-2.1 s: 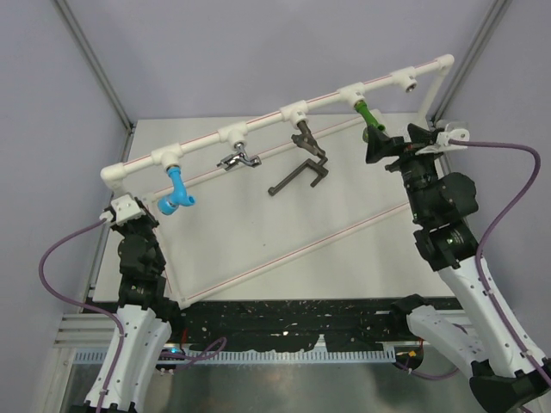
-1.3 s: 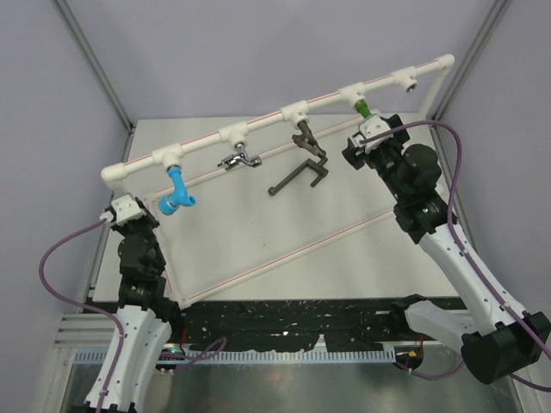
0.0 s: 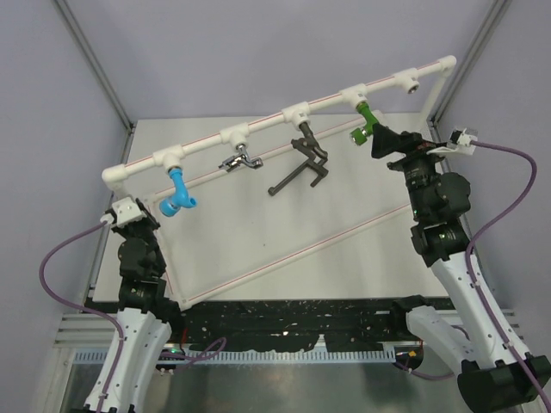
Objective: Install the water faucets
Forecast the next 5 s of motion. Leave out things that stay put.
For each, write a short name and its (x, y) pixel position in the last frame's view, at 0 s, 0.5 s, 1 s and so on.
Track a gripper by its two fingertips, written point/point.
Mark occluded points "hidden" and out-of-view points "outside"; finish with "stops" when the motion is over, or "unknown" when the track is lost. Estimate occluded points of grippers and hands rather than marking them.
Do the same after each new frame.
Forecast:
green faucet: (368, 125) (369, 125) (369, 125) (369, 124) (374, 122) (381, 120) (381, 120) (381, 119) (383, 117) (380, 121) (375, 121)
robot's right gripper: (377, 124)/(403, 131) (389, 146)/(420, 120) (373, 143)/(383, 118) (370, 129)/(376, 114) (368, 124)/(377, 119) (370, 118)/(373, 123) (381, 133)/(412, 135) (379, 146)/(404, 119) (379, 129)/(390, 104) (376, 125)/(387, 116) (370, 119)/(373, 123)

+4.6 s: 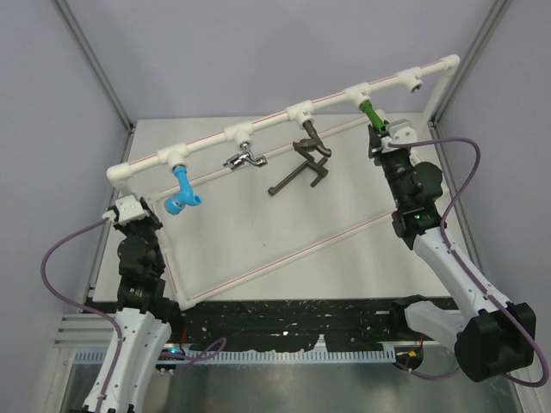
robot's right gripper: (369, 125)/(382, 121) (374, 116)/(372, 122) (396, 120)/(398, 133) (380, 141)/(417, 120) (367, 150)/(384, 122) (372, 128)/(377, 120) (374, 118)/(387, 116) (386, 108)/(391, 120) (387, 129)/(429, 116) (398, 135)/(418, 108) (391, 125)/(404, 101)

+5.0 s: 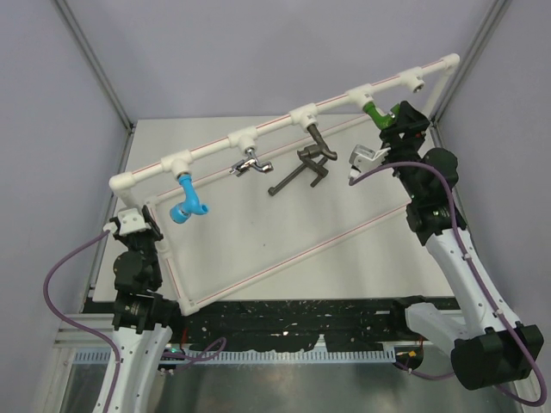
green faucet: (384, 119) (378, 119) stops
robot's right gripper: (390, 125)/(402, 102) (375, 127)/(388, 119) (376, 121)/(377, 126) (400, 117)/(414, 127) (396, 138)/(429, 115) (389, 136)/(396, 111) (384, 126)/(391, 116) (373, 126)/(376, 128) (380, 137)/(401, 141) (376, 140)/(404, 118) (373, 120)/(378, 114)

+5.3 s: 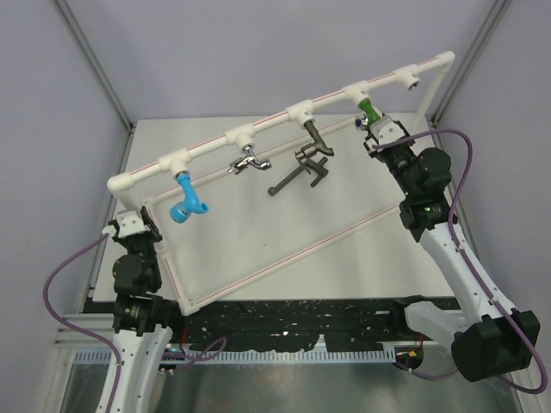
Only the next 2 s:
robot's left gripper: (131, 208)/(140, 206) (132, 209)/(141, 207) (134, 206)/(142, 204) (99, 213)/(137, 201) (113, 237)/(148, 226)
robot's right gripper: (369, 122)/(381, 114) (372, 120)/(403, 111) (392, 186)/(424, 186) (396, 197)/(434, 196) (401, 200)/(439, 198)

